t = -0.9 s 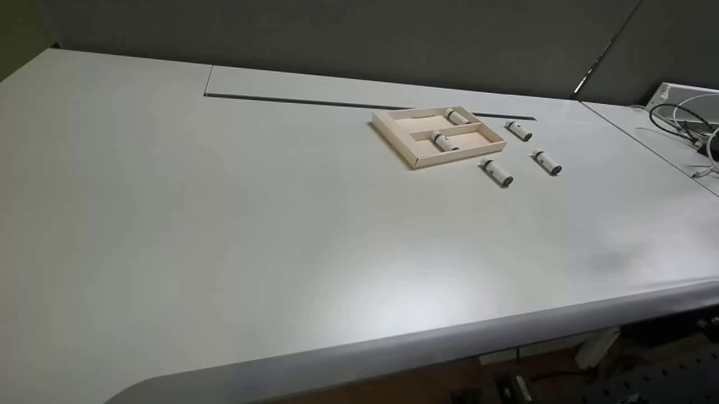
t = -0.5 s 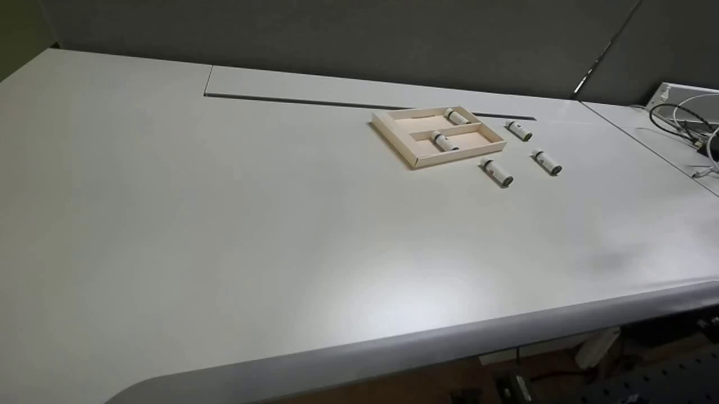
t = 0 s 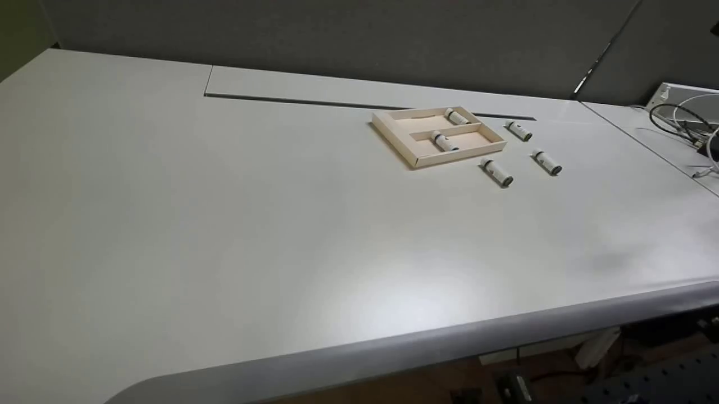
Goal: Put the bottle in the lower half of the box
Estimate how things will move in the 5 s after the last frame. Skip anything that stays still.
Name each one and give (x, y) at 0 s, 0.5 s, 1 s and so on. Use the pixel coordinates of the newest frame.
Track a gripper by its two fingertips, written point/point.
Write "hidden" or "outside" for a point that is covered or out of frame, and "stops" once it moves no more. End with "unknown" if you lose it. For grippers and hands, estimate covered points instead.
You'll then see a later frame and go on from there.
small white bottle: (497, 173) (497, 173) (497, 173) (497, 173) (497, 173) (497, 173) (497, 173) (497, 171) (506, 151) (516, 127) (508, 121)
gripper: outside (618, 93)/(596, 97) (555, 126)/(533, 135) (558, 121)/(536, 130) (550, 136)/(527, 142) (518, 159)/(495, 165) (496, 171)/(481, 175) (490, 167)/(483, 169) (504, 142)/(497, 142) (515, 117)/(508, 118) (503, 117)/(496, 118)

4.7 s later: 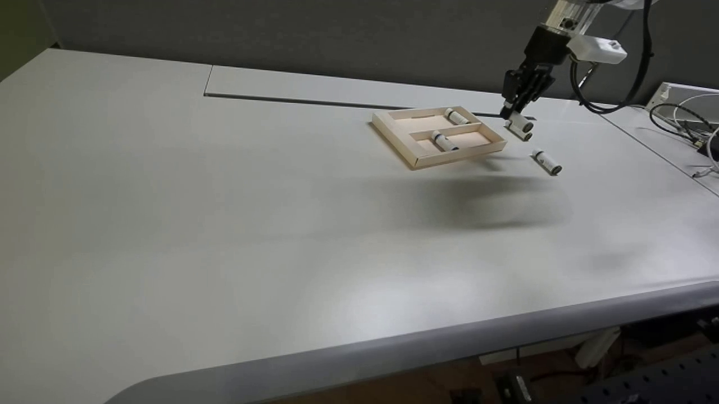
small white bottle: (519, 119) (502, 121) (485, 124) (470, 125) (459, 124) (456, 126) (462, 130) (466, 130) stops
wooden box with divider: (438, 136) (436, 135) (435, 135) (430, 134) (421, 133) stops
gripper: (512, 117)/(505, 117) (499, 116)/(492, 117) (481, 122)/(474, 123) (467, 123)/(460, 124) (454, 120)/(447, 121) (449, 120)/(442, 122) (459, 125)/(452, 127) (462, 123)/(454, 124) stops

